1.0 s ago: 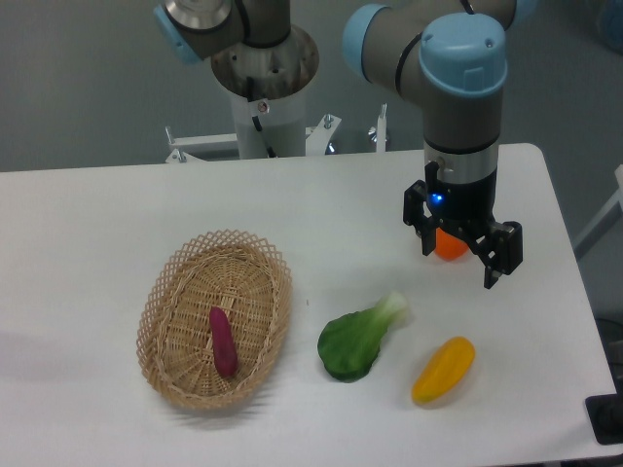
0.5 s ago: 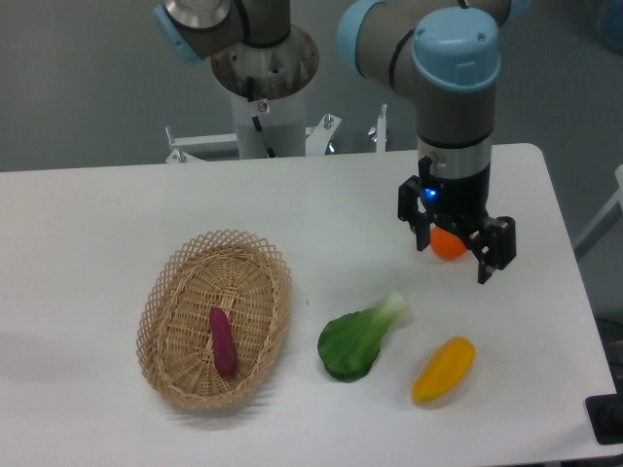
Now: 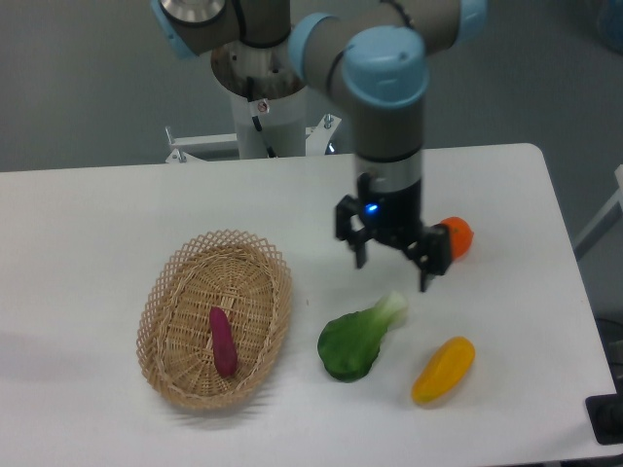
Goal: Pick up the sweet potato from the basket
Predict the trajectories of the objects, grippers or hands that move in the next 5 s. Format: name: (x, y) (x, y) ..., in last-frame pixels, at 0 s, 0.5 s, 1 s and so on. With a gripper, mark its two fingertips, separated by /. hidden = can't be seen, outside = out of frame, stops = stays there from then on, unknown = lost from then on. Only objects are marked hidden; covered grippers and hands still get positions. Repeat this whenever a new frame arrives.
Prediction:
purple sweet potato: (223, 341) (223, 341) (223, 341) (223, 341) (223, 342) (222, 342) (222, 342) (246, 356) (325, 358) (429, 312) (471, 276)
gripper: (427, 284)/(368, 263) (321, 300)/(266, 284) (252, 327)/(198, 314) (239, 328)/(187, 318) (240, 333)/(189, 324) (240, 335)/(203, 329) (228, 334)/(215, 332) (241, 340)/(229, 337) (334, 350)/(322, 348) (442, 302)/(430, 300) (486, 265)/(474, 261)

